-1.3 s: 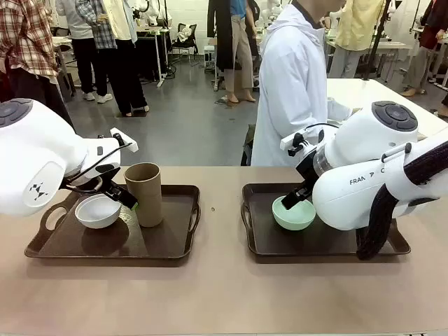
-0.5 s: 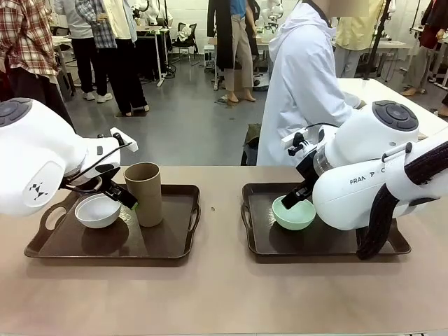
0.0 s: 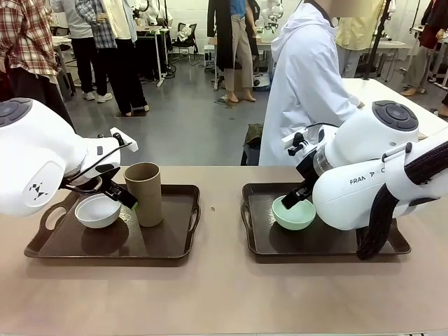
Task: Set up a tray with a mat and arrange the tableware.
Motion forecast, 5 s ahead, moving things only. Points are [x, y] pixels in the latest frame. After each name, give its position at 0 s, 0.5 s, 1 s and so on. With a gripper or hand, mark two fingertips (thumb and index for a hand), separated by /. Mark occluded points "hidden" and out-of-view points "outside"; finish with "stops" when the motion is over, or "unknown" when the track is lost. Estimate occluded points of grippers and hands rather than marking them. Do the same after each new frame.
teal cloth mat: hidden hidden hidden [378, 94] [342, 105] [306, 115] [262, 123] [199, 120] [158, 125] [141, 134] [134, 141]
hand on the left: outside outside outside [394, 91]/[400, 97] [344, 99]/[348, 105] [294, 107]/[295, 114] [239, 113]/[238, 119] [183, 107]/[178, 111] [146, 111]/[139, 114] [126, 120]/[119, 123] [114, 129]/[107, 132]
hand on the right: [363, 105]/[370, 111] [369, 97]/[376, 102] [375, 88]/[382, 92] [382, 80]/[389, 83] [350, 91]/[356, 95] [318, 102]/[324, 106] [279, 112]/[283, 116] [219, 113]/[222, 119] [180, 122]/[181, 128] [164, 130]/[167, 136] [159, 134]/[163, 139]
robot's left gripper: [134, 206]/[111, 192] [133, 206]/[110, 190] [102, 203]/[76, 187] [93, 196]/[66, 187] [55, 161]/[34, 165] outside [2, 159]/outside outside stops
robot's right gripper: [309, 190]/[285, 205] [309, 190]/[284, 205] [339, 207]/[305, 220] [385, 207]/[348, 217] outside/[424, 171] outside outside outside stops

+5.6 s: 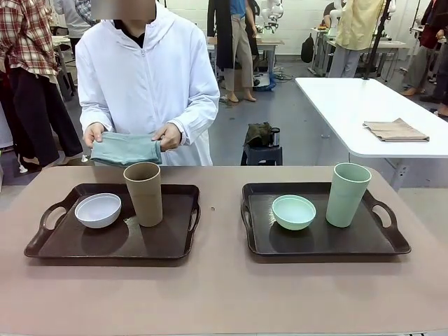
teal cloth mat: [127, 149] [129, 147] [132, 146] [137, 143] [145, 140] [153, 136] [155, 135] stops
hand on the left: [100, 139]/[93, 142] [103, 137]/[96, 141] [105, 136]/[98, 139] [113, 130]/[107, 135] [128, 120]/[126, 126] [142, 110]/[144, 118] [145, 107]/[148, 115] [148, 104]/[152, 113] [144, 104]/[145, 111] [140, 103]/[138, 110] [123, 102]/[120, 110]
hand on the right: [153, 139]/[159, 144] [155, 137]/[162, 142] [158, 135]/[164, 140] [159, 129]/[165, 135] [156, 117]/[163, 123] [154, 106]/[161, 112] [156, 107]/[163, 113] [158, 109]/[165, 115] [164, 107]/[168, 112] [169, 105]/[171, 110] outside
robot's left gripper: outside outside outside [8, 159]/outside [17, 144]/outside [43, 150]/[16, 154] [55, 160]/[24, 164] [55, 158]/[24, 162] [57, 168]/[25, 168] [65, 185]/[34, 186] [81, 195]/[52, 195]
robot's right gripper: outside outside outside outside [375, 108]/[352, 111] [264, 150]/[249, 168] [237, 166]/[226, 181] [242, 162]/[231, 178] [199, 156]/[195, 179] [188, 183]/[188, 204] [165, 189]/[162, 208]

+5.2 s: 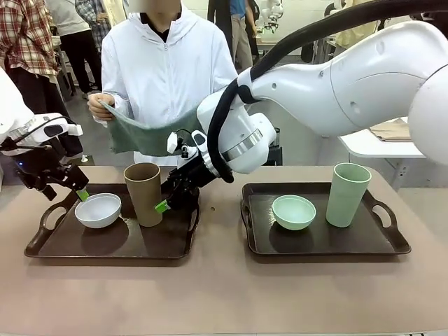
white bowl: [98, 211] [98, 211] [98, 211] [98, 211] [98, 211] [99, 211] [97, 198] [87, 165] [78, 133] [76, 128] [76, 128]
tall brown cup: [145, 194] [144, 195] [142, 192] [141, 192] [141, 192] [141, 192] [140, 177] [137, 141] [134, 105] [134, 95] [133, 97]
teal cloth mat: [158, 133] [160, 119] [146, 107] [148, 109] [153, 117] [164, 120] [163, 127] [157, 132] [152, 138] [148, 133] [149, 118]
hand on the left: [113, 102]/[109, 110] [102, 91]/[104, 102] [96, 62]/[100, 74] [127, 45]/[122, 53] [149, 66]/[145, 71] [145, 79]/[146, 85] [137, 88]/[140, 94] [131, 99]/[133, 105] [124, 110]/[127, 115] [115, 98]/[118, 104] [81, 64]/[83, 73]
hand on the right: outside outside outside outside [161, 93]/[164, 102] [153, 81]/[157, 87] [158, 89]/[162, 95] [161, 92]/[164, 98] [164, 95]/[166, 102] [169, 95]/[172, 101] [201, 83]/[204, 89]
robot's left gripper: [84, 199]/[55, 198] [88, 203]/[59, 201] [92, 208]/[64, 206] [96, 212]/[68, 211] [89, 215]/[84, 215] [92, 212]/[82, 212] [86, 211]/[85, 211] [75, 184]/[74, 184] [61, 130]/[59, 130] stops
robot's right gripper: [160, 191]/[157, 209] [157, 192]/[153, 209] [153, 189]/[148, 205] [144, 192]/[140, 207] [142, 196]/[139, 209] [138, 203]/[138, 205] [145, 192]/[141, 205] [139, 146]/[132, 159] [140, 109]/[132, 122] stops

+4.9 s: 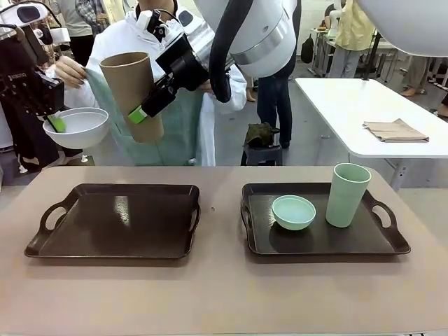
white bowl: [76, 128] [76, 128] [76, 128] [76, 128] [76, 128] [76, 128] [76, 129] [77, 135] [79, 143] [83, 166] [87, 192]
tall brown cup: [133, 97] [132, 97] [132, 97] [132, 96] [132, 96] [132, 96] [133, 98] [137, 103] [142, 111] [147, 139] [153, 172]
teal cloth mat: [150, 120] [143, 107] [122, 146] [109, 193] [109, 236] stops
hand on the left: [84, 69]/[86, 76] [68, 48]/[69, 57] [27, 112]/[27, 124] [8, 195]/[25, 195] [27, 238]/[10, 253] [59, 198]/[49, 209] [79, 177]/[75, 184] outside outside outside outside
hand on the right: [201, 83]/[204, 89] outside [190, 134]/[188, 141] [184, 195]/[181, 206] [177, 229]/[188, 246] [196, 191]/[201, 205] [202, 174]/[204, 186] [206, 172]/[207, 182] [214, 169]/[217, 179] outside outside
robot's left gripper: [61, 130]/[59, 130] [61, 130]/[59, 130] [61, 130]/[59, 130] [61, 130]/[59, 130] [61, 130]/[59, 130] [61, 130]/[59, 130] [61, 130]/[59, 130] [64, 146]/[62, 147] [65, 145]/[63, 145] [75, 171]/[73, 171] [73, 193]/[72, 193]
robot's right gripper: [141, 106]/[132, 119] [141, 106]/[132, 119] [141, 106]/[132, 119] [141, 106]/[132, 119] [141, 106]/[132, 119] [141, 106]/[132, 119] [141, 106]/[132, 119] [148, 119]/[140, 131] [147, 119]/[140, 132] [156, 153]/[152, 167] [156, 176]/[152, 191]

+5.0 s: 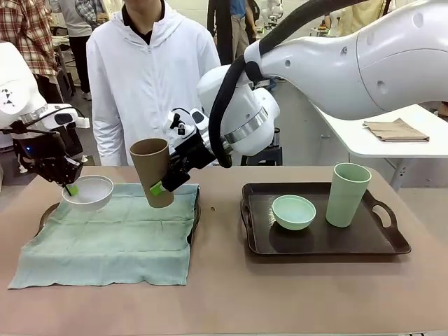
white bowl: [87, 192] [88, 190] [93, 200] [98, 207] [101, 211] stops
tall brown cup: [153, 172] [152, 171] [148, 179] [147, 186] [147, 194] [148, 198] stops
beige cloth mat: [396, 131] [396, 131] [396, 131] [396, 131] [396, 131] [396, 131] [396, 131] [396, 131] [398, 131] [393, 129] [391, 114]
hand on the left: outside outside outside outside outside [270, 158]/[274, 165] [340, 132]/[337, 139] [380, 129]/[377, 134] [406, 133]/[412, 138] [408, 132]/[419, 138] [398, 115]/[406, 126]
hand on the right: outside [233, 166]/[237, 176] outside outside outside outside [311, 111]/[313, 117] [342, 104]/[347, 107] [372, 111]/[377, 116] [381, 113]/[387, 117] [379, 99]/[388, 100]
robot's left gripper: [73, 193]/[72, 193] [74, 191]/[72, 191] [79, 200]/[77, 200] [86, 207]/[85, 207] [88, 212]/[87, 211] [95, 211]/[80, 209] [86, 205]/[71, 202] [74, 184]/[59, 180] [77, 164]/[60, 158] [73, 160]/[55, 154] [74, 161]/[56, 155]
robot's right gripper: [156, 176]/[152, 191] [155, 177]/[151, 191] [147, 182]/[145, 197] [146, 192]/[143, 206] [148, 199]/[146, 213] [153, 200]/[151, 218] [172, 181]/[166, 198] [209, 165]/[194, 177] [242, 144]/[213, 154] [244, 138]/[214, 149] [243, 139]/[214, 150]

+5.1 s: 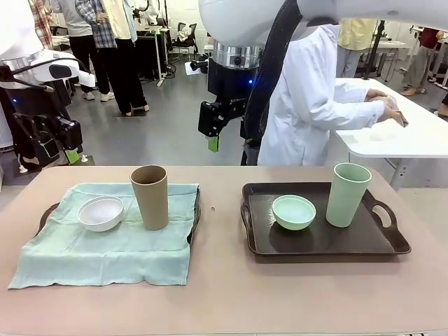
beige cloth mat: [391, 111] [364, 120] [334, 126] [308, 131] [300, 136] [297, 141] [303, 145] [302, 144] [295, 139] [290, 129] [296, 125]
hand on the left: [396, 112]/[404, 124] [359, 114]/[363, 124] [320, 120]/[322, 127] [286, 124]/[286, 131] [273, 127]/[272, 133] [267, 130]/[266, 137] [272, 134]/[271, 141] [270, 133]/[270, 140] [262, 132]/[263, 139] [260, 132]/[260, 139] [265, 126]/[265, 136]
hand on the right: [379, 97]/[388, 97] [358, 103]/[365, 105] [335, 110]/[337, 114] [316, 117]/[315, 122] [313, 123]/[316, 127] [315, 129]/[321, 133] [322, 133]/[328, 137] [320, 131]/[326, 135] [310, 123]/[317, 127] [302, 106]/[310, 110] [302, 99]/[311, 102]
robot's left gripper: [74, 161]/[56, 155] [75, 161]/[55, 155] [81, 167]/[57, 168] [71, 139]/[50, 155] [39, 120]/[21, 146] [1, 130]/outside outside stops
robot's right gripper: [243, 139]/[214, 150] [243, 140]/[214, 151] [286, 138]/[261, 137] [380, 129]/[359, 112] [428, 142]/[415, 116] outside stops

